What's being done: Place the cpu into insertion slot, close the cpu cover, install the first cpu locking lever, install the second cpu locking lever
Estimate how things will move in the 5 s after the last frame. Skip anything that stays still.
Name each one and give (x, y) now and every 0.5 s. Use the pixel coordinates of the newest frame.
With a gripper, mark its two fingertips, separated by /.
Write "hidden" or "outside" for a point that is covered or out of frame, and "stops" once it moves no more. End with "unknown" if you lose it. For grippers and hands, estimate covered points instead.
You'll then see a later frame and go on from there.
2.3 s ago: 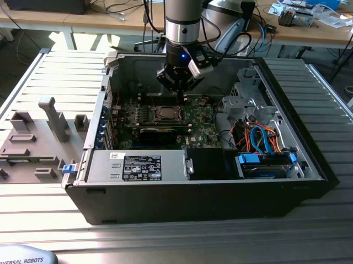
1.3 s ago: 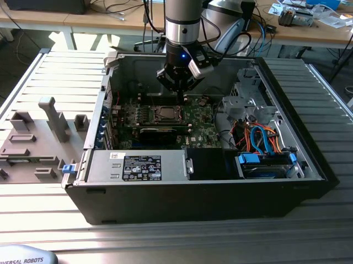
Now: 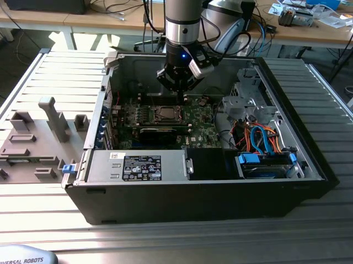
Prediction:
gripper: (180, 101)/(180, 101) (180, 101)/(179, 101) (179, 101)/(178, 101) (179, 101)/(178, 101) (178, 101)/(178, 101) (177, 101)/(177, 101) (175, 101)/(175, 101) stops

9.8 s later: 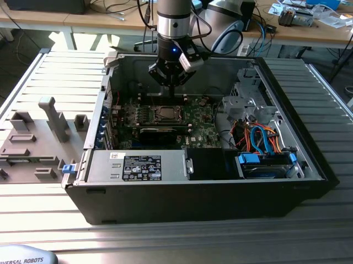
gripper: (171, 97)/(171, 97) (171, 96)/(171, 96) (170, 97)/(170, 97) (168, 97)/(168, 97) (166, 97)/(166, 97) (164, 97)/(164, 97) (163, 97)/(163, 97) (162, 97)/(162, 97) stops

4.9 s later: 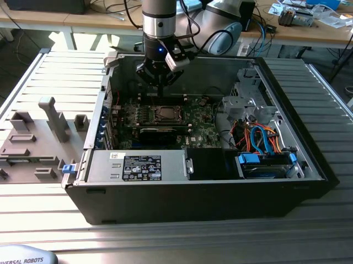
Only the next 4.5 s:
gripper: (161, 97)/(160, 97) (160, 97)/(160, 97) (160, 97)/(159, 97) (159, 97)/(159, 97) (158, 97)/(158, 97) (158, 97)/(158, 97) (157, 97)/(157, 97) (155, 97)/(155, 97) (150, 97)/(149, 97) (144, 97)/(144, 97)

